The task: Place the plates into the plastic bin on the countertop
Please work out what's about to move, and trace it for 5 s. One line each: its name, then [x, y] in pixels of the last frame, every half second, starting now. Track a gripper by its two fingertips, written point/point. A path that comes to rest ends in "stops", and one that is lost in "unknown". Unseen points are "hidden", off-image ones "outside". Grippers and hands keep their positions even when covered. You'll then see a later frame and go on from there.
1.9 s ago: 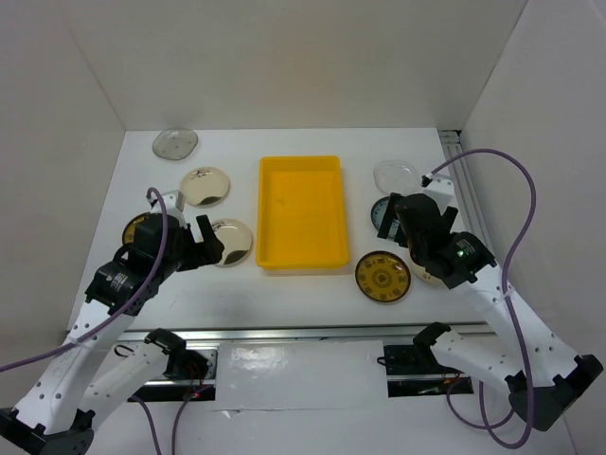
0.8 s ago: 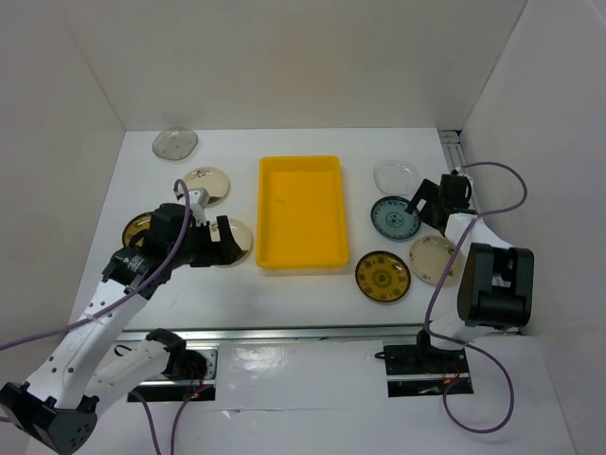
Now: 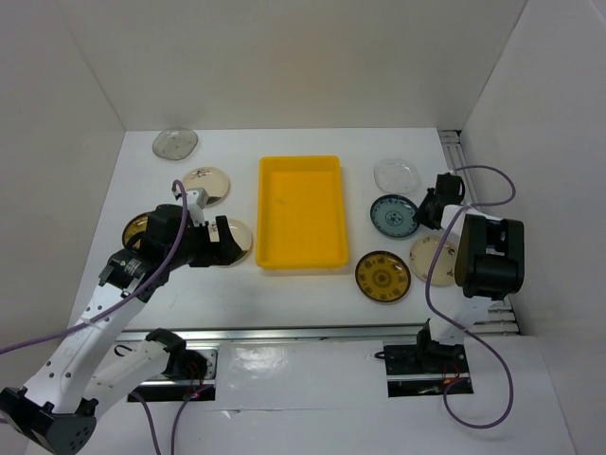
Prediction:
blue patterned plate: [394, 215] [392, 210] [388, 179] [323, 194] [298, 202] [299, 210] stops
cream plate with dark patch: [228, 242] [228, 242] [228, 242] [228, 242] [228, 242] [228, 242] [228, 242] [228, 242] [231, 239] [231, 240] [235, 229]
robot's left gripper: [210, 249]/[240, 249] [209, 249]/[240, 248] [209, 249]/[239, 248] [207, 248]/[238, 246] [205, 247]/[236, 245] [201, 251]/[233, 246] [200, 276]/[227, 259] [201, 267]/[221, 248] [208, 258]/[214, 251] [214, 247]/[214, 247] [208, 242]/[208, 242]
robot's right gripper: [416, 218]/[421, 221] [415, 217]/[417, 219] [421, 179]/[422, 180] [336, 185]/[337, 186] [317, 193]/[318, 194] [303, 188]/[321, 190] [273, 190]/[302, 181] [288, 228]/[315, 212] [291, 227]/[319, 212] [297, 227]/[325, 212] [305, 223]/[334, 210]

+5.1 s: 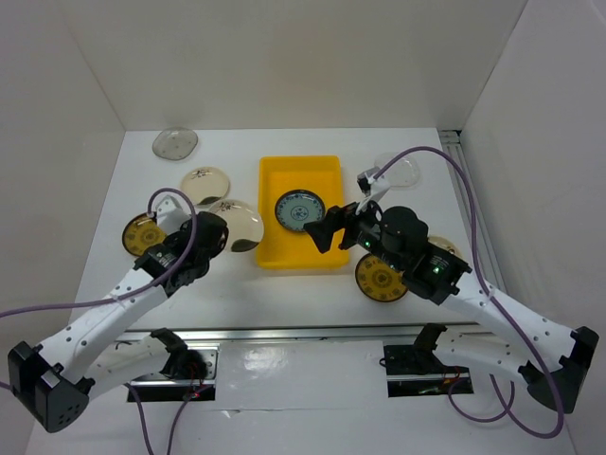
cream plate with dark patch: [236, 226] [287, 211] [300, 198] [299, 209] stops
yellow plate with brown rim: [383, 276] [383, 276] [383, 276] [383, 276] [383, 276] [383, 276] [379, 270] [381, 252] [379, 222] [317, 182] [305, 202]
robot's left gripper: [212, 237]/[212, 236] [263, 211]/[263, 211] [278, 197]/[279, 196] [273, 205]/[297, 197] [286, 195]/[313, 192] [271, 209]/[299, 208] [266, 216]/[295, 215] [255, 222]/[284, 219] [237, 225]/[267, 219] [184, 228]/[209, 206] [140, 229]/[155, 199]
robot's right gripper: [305, 224]/[335, 211] [317, 228]/[347, 217] [333, 234]/[364, 229] [365, 252]/[394, 268] [386, 275]/[408, 301] [387, 286]/[403, 306] [389, 291]/[392, 295] [393, 283]/[393, 283] [397, 241]/[397, 241] [339, 184]/[339, 184] [324, 198]/[327, 198]

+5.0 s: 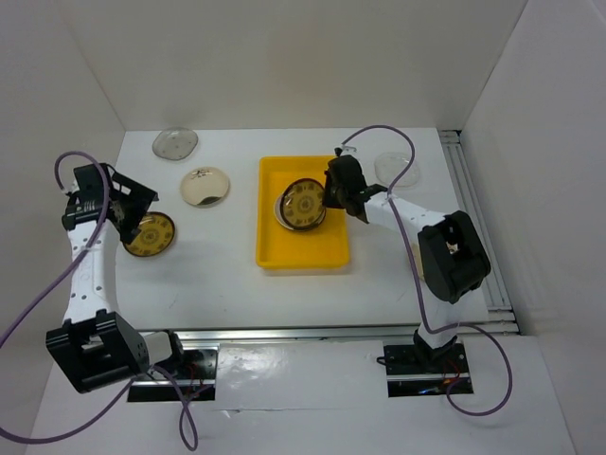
yellow plate with brown rim: [149, 234] [149, 234] [149, 234] [149, 234] [149, 234] [149, 234] [151, 228] [151, 226] [170, 203] [293, 169] [301, 199]
robot's left gripper: [139, 229]/[155, 199] [139, 259]/[151, 228] [144, 277]/[152, 248] [140, 269]/[146, 240] [141, 270]/[146, 245] [141, 262]/[144, 247] [142, 252]/[143, 247] [142, 251]/[143, 246] [146, 219]/[147, 218] [269, 173]/[271, 172] [280, 204]/[283, 203]
robot's right gripper: [324, 198]/[327, 198] [302, 188]/[331, 188] [289, 202]/[316, 194] [295, 215]/[320, 205] [303, 210]/[329, 199] [310, 207]/[335, 198] [316, 204]/[341, 194] [321, 200]/[346, 191] [323, 200]/[349, 193] [374, 194]/[404, 206] [430, 216]/[453, 243]

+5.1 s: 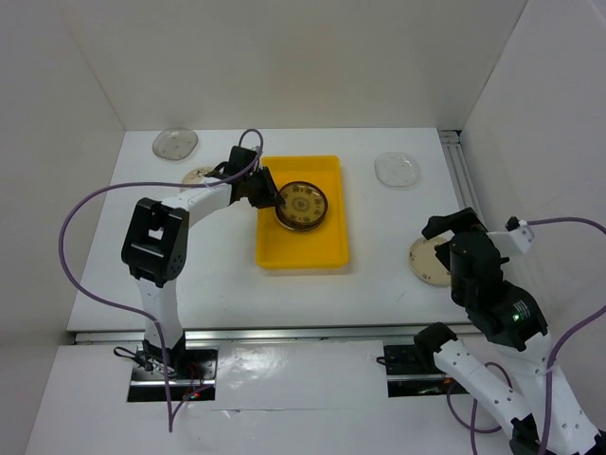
cream plate with small motifs: [437, 260] [437, 260] [437, 260] [437, 260] [437, 259] [434, 250] [410, 237] [406, 238] [402, 229] [382, 210] [334, 193]
robot's left gripper: [278, 204]/[284, 201] [279, 195]/[303, 188] [259, 225]/[285, 222] [259, 242]/[285, 241] [260, 242]/[286, 243] [261, 242]/[287, 244] [259, 243]/[285, 245] [258, 243]/[284, 245] [248, 243]/[275, 243] [185, 244]/[214, 228] [181, 225]/[205, 204]
robot's right gripper: [433, 217]/[456, 245] [430, 242]/[447, 273] [417, 267]/[431, 295] [418, 268]/[429, 295] [421, 257]/[430, 285] [422, 260]/[426, 275] [418, 264]/[418, 264] [414, 252]/[418, 265] [413, 252]/[413, 252] [408, 220]/[408, 220] [343, 200]/[343, 200]

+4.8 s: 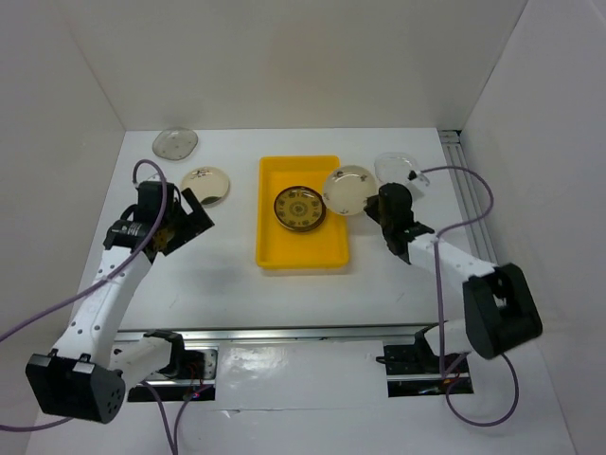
cream plate with small motifs: [349, 191] [313, 197] [301, 204] [300, 206] [300, 206] [300, 206] [300, 206] [300, 206] hidden hidden hidden
cream plate with dark patch: [205, 186] [205, 186] [205, 186] [205, 186] [206, 186] [222, 181] [250, 155] [285, 197] [302, 204] stops
robot's left gripper: [184, 240]/[211, 222] [180, 222]/[198, 199] [192, 219]/[206, 197] [183, 218]/[199, 197] [188, 205]/[192, 198] [201, 194]/[202, 193] [234, 162]/[235, 162] [261, 196]/[262, 196] [268, 196]/[287, 189] [245, 172]/[272, 164] [225, 172]/[250, 160]
robot's right gripper: [371, 200]/[371, 200] [326, 195]/[326, 195] [310, 197]/[330, 201] [296, 182]/[323, 181] [315, 199]/[341, 195] [331, 206]/[359, 205] [340, 217]/[369, 220] [348, 216]/[378, 221] [372, 211]/[395, 229] [386, 182]/[401, 201] [393, 171]/[402, 187]

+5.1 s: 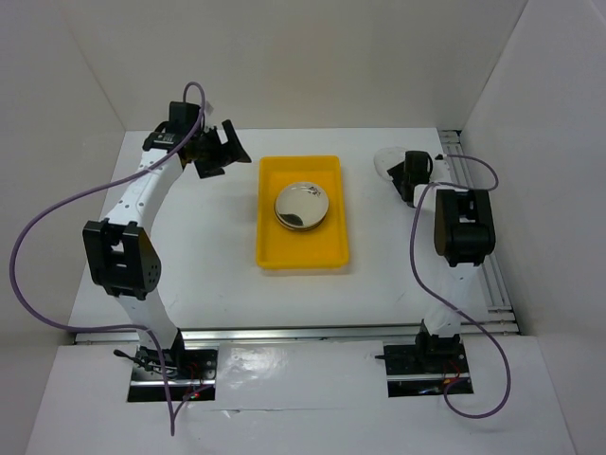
clear glass plate: [396, 164] [392, 158] [386, 166] [334, 141] [309, 184] [302, 199] stops
smoky glass plate: hidden hidden hidden hidden hidden hidden [175, 143] [175, 143] [181, 142] [218, 147] [267, 154]
robot's left gripper: [225, 172]/[250, 160] [222, 173]/[246, 160] [214, 178]/[239, 165] [208, 183]/[233, 169] [204, 184]/[230, 171] [205, 184]/[230, 170] [194, 209]/[212, 189] [175, 174]/[186, 151] [173, 162]/[176, 153] [174, 172]/[174, 172] [243, 163]/[243, 163]
robot's right gripper: [394, 172]/[403, 187] [397, 175]/[399, 179] [397, 184]/[397, 184] [353, 150]/[353, 150] [331, 186]/[331, 186] [308, 193]/[335, 196] [316, 227]/[341, 226] [290, 273]/[311, 265] [285, 284]/[306, 277] [299, 274]/[321, 267] [326, 268]/[349, 262]

